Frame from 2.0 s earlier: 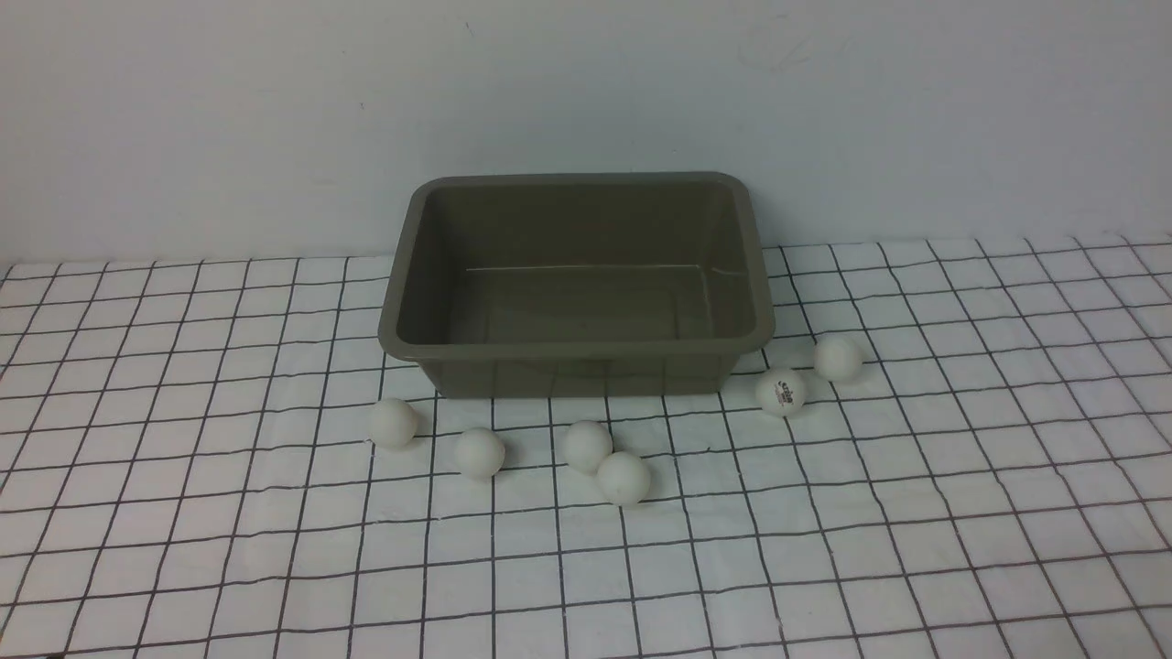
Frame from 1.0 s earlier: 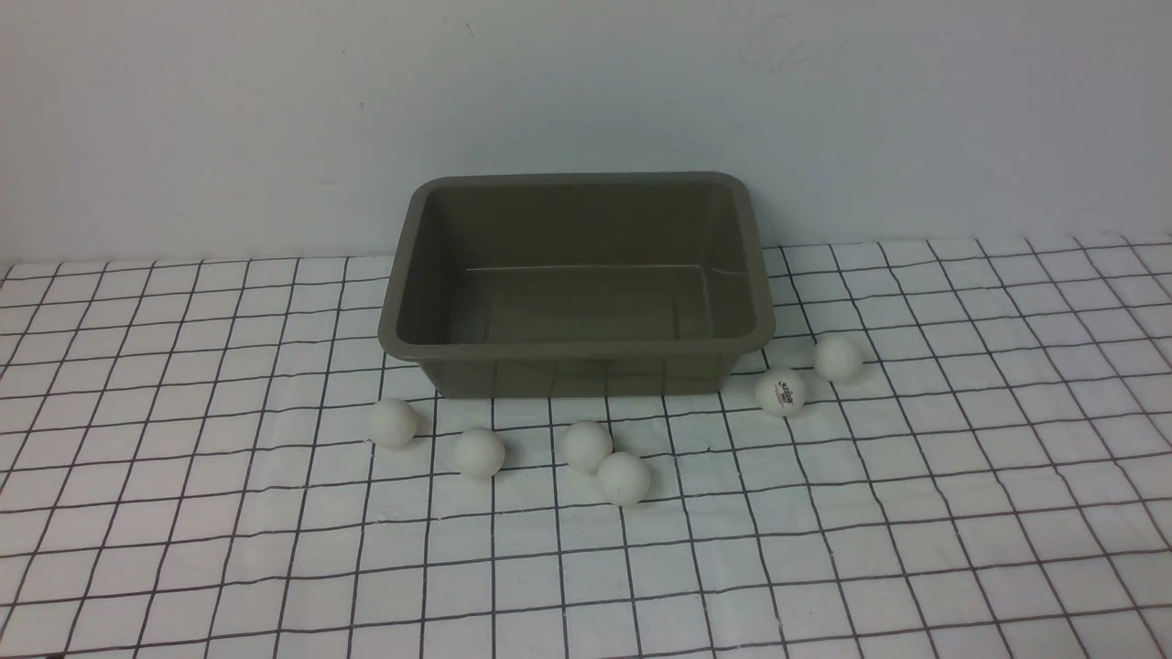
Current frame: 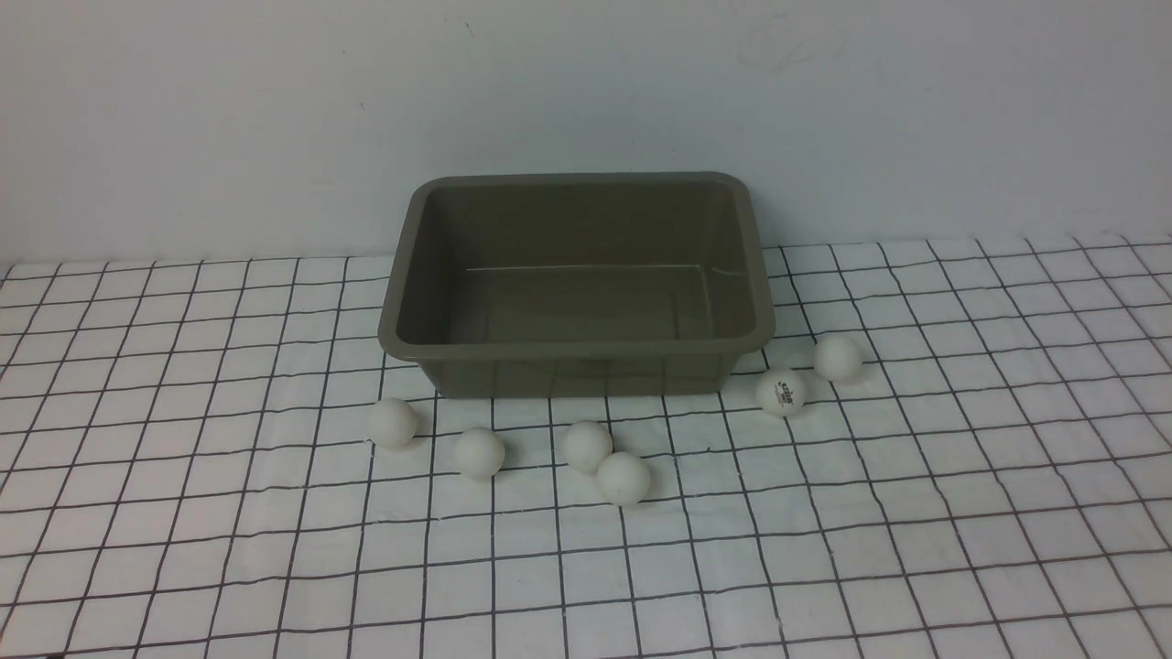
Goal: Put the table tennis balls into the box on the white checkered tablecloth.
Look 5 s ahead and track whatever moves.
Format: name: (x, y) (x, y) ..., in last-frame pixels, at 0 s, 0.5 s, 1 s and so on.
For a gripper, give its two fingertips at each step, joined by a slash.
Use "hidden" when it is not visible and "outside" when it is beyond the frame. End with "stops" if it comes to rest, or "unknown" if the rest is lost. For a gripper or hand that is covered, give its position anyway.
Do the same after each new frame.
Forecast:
robot's left gripper: outside outside (37, 627)/(78, 601) (63, 565)/(124, 571) (138, 553)/(200, 574) (138, 556)/(214, 586) (138, 556)/(214, 586) (139, 557)/(214, 586) (139, 557)/(214, 586) (142, 561)/(218, 591) (147, 568)/(222, 599)
robot's right gripper: outside outside outside outside (1134, 531)/(1167, 512) (989, 396)/(1040, 376) (881, 306)/(921, 300) (835, 311)/(876, 307) (801, 353)/(839, 345) (787, 353)/(826, 344) (788, 278)/(824, 270)

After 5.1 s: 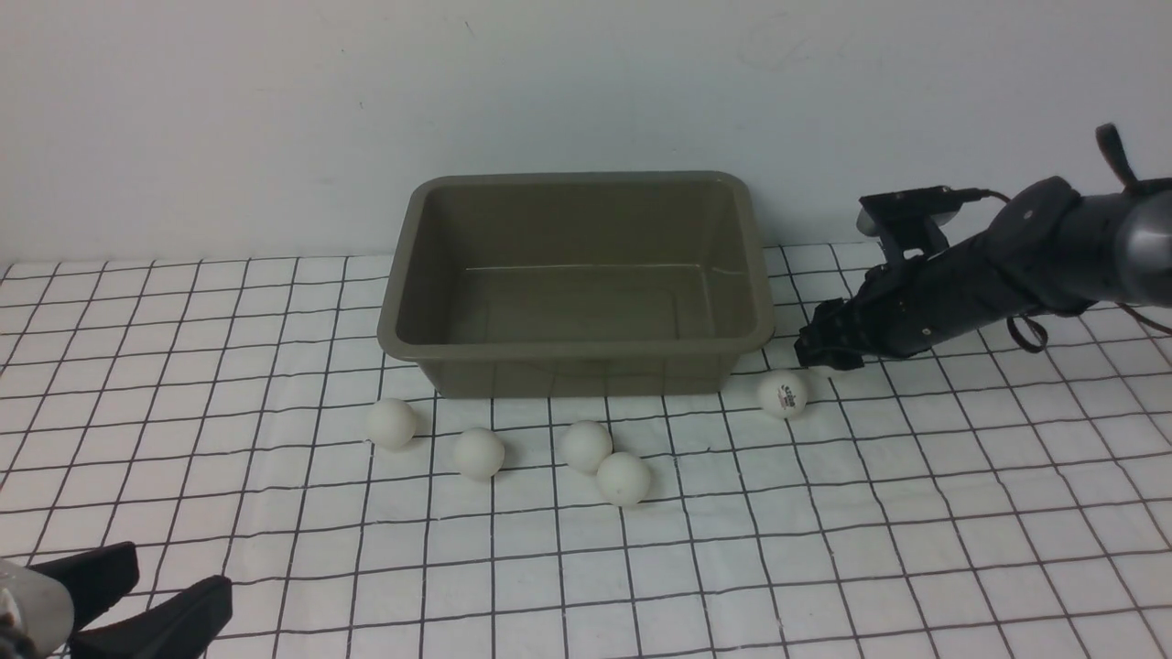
white table tennis ball with logo: (782, 392) (782, 392) (782, 392) (782, 392) (782, 392) hidden hidden hidden hidden (676, 271) (692, 336)
robot's left gripper: (148, 569)/(222, 600) (152, 574)/(226, 606) (162, 588)/(234, 622) (163, 590)/(235, 624) (163, 590)/(235, 624) (164, 591)/(236, 626) (164, 591)/(236, 626) (164, 591)/(236, 626) (164, 591)/(236, 626) (171, 603)/(242, 639) (182, 588)/(251, 623)
robot's right gripper: (768, 254)/(803, 245) (688, 260)/(716, 242) (737, 205)/(779, 180) (872, 219)/(915, 195) (789, 346)/(825, 312) (768, 399)/(804, 368) (748, 405)/(780, 379) (817, 313)/(850, 297) (659, 258)/(686, 239) (712, 167)/(755, 132) (868, 178)/(914, 145)

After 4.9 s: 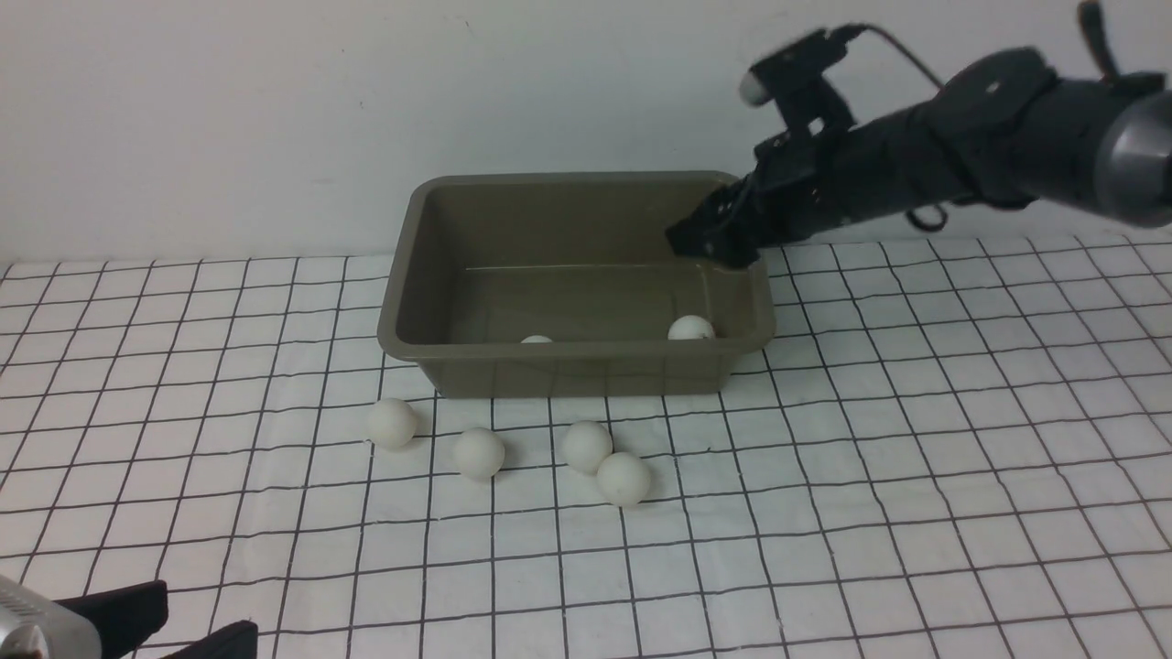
white table tennis ball with logo: (690, 337) (700, 335) (694, 311) hidden hidden hidden (683, 300) stops
white table tennis ball: (623, 478) (623, 478) (623, 478) (623, 478) (623, 478) (623, 478) (628, 466) (642, 438) (656, 410) (646, 243) (637, 262)
robot's right gripper: (885, 154)/(935, 119) (690, 310)/(723, 273) (610, 445)/(642, 410) (605, 483)/(638, 451) (584, 488)/(617, 457) (586, 488)/(617, 459) (605, 493)/(628, 469) (640, 463)/(661, 434) (631, 325)/(655, 293) (645, 241)/(675, 221) (623, 209)/(666, 175)

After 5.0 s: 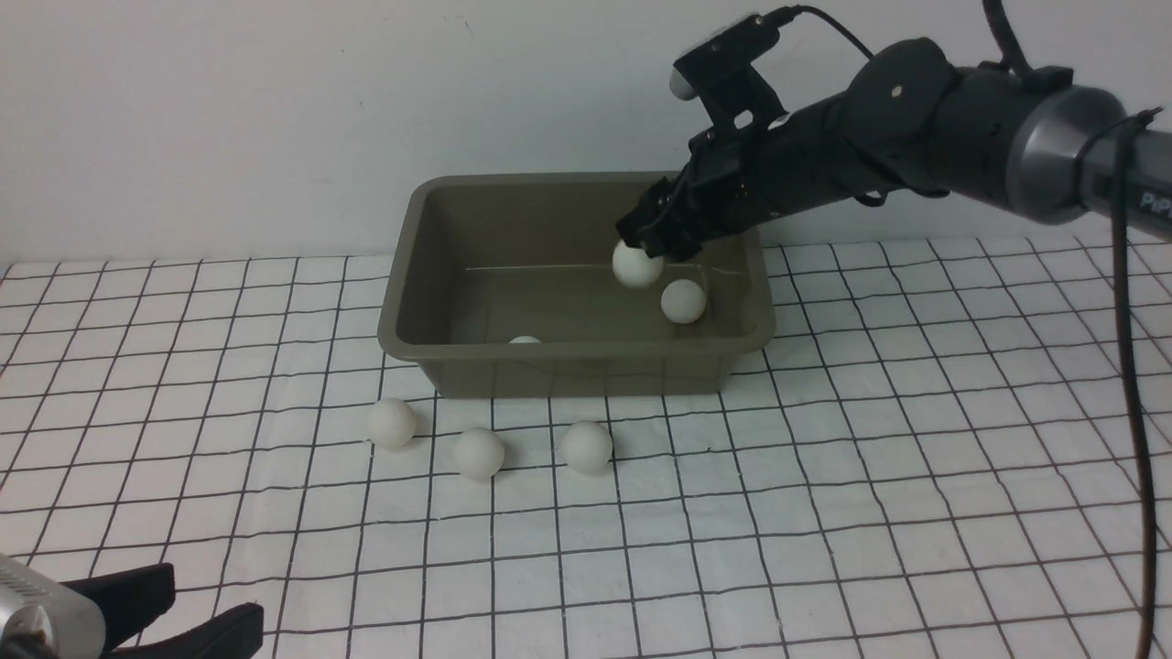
white table tennis ball: (637, 262) (584, 335) (548, 330) (536, 324) (542, 327) (548, 330) stops
robot's left gripper: (178, 584)/(248, 620) (178, 584)/(248, 620) (178, 584)/(248, 620) (178, 584)/(248, 620) (178, 584)/(248, 620) (178, 584)/(248, 620) (178, 584)/(248, 619) (178, 584)/(248, 619) (178, 584)/(248, 619) (183, 571)/(252, 605) (259, 523)/(316, 548)
robot's right gripper: (623, 209)/(666, 175) (777, 108)/(819, 73) (772, 344)/(804, 316) (763, 426)/(794, 397) (847, 252)/(893, 220) outside outside outside outside outside (1113, 266)/(1170, 243)

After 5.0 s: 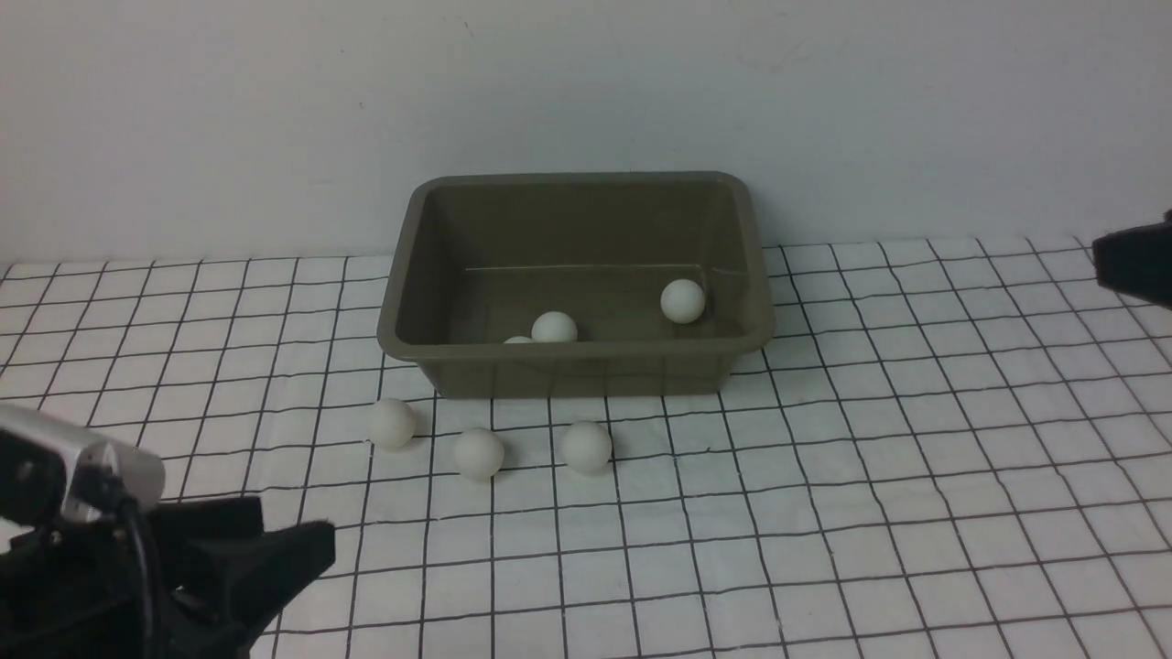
white table tennis ball: (392, 423) (392, 423) (392, 423) (392, 423) (392, 423) (392, 423) (388, 414) (417, 286) (446, 294) (465, 318) (470, 312)
robot's left gripper: (259, 523)/(316, 548) (352, 420)/(400, 436) (355, 400)/(403, 405) (352, 411)/(404, 427) (355, 416)/(405, 436) (374, 417)/(420, 441) (369, 385)/(402, 398) (413, 242)/(445, 259) (451, 259)/(491, 274) (394, 249)/(413, 257) (384, 465)/(388, 467)

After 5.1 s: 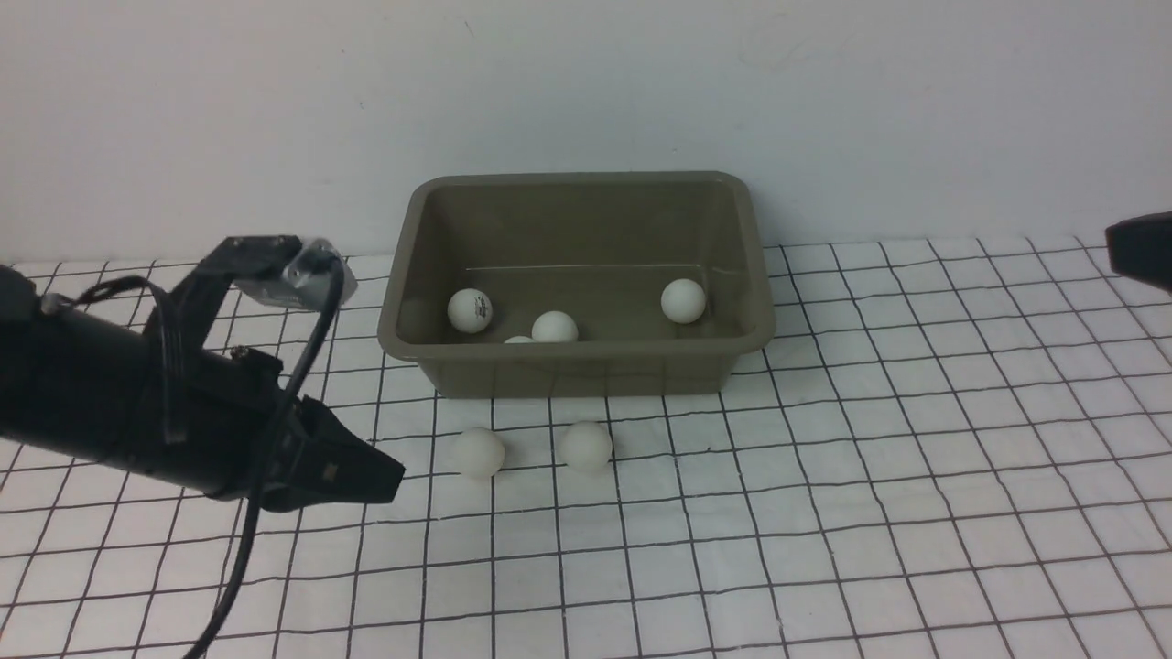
white table tennis ball: (553, 333) (553, 333) (553, 333) (553, 333) (553, 333) (553, 333) (553, 333) (553, 333) (553, 333) (594, 329) (635, 326)
white table tennis ball: (478, 454) (478, 454) (478, 454) (478, 454) (478, 454) hidden hidden (549, 344) hidden hidden (531, 265)
robot's left gripper: (395, 484)/(400, 486) (487, 485)/(506, 496) (469, 435)/(516, 467) (462, 431)/(508, 464) (471, 438)/(513, 476) (465, 416)/(508, 455) (502, 401)/(529, 425) (556, 310)/(581, 336) (522, 226)/(552, 254) (570, 136)/(601, 151) (637, 397)/(637, 397)

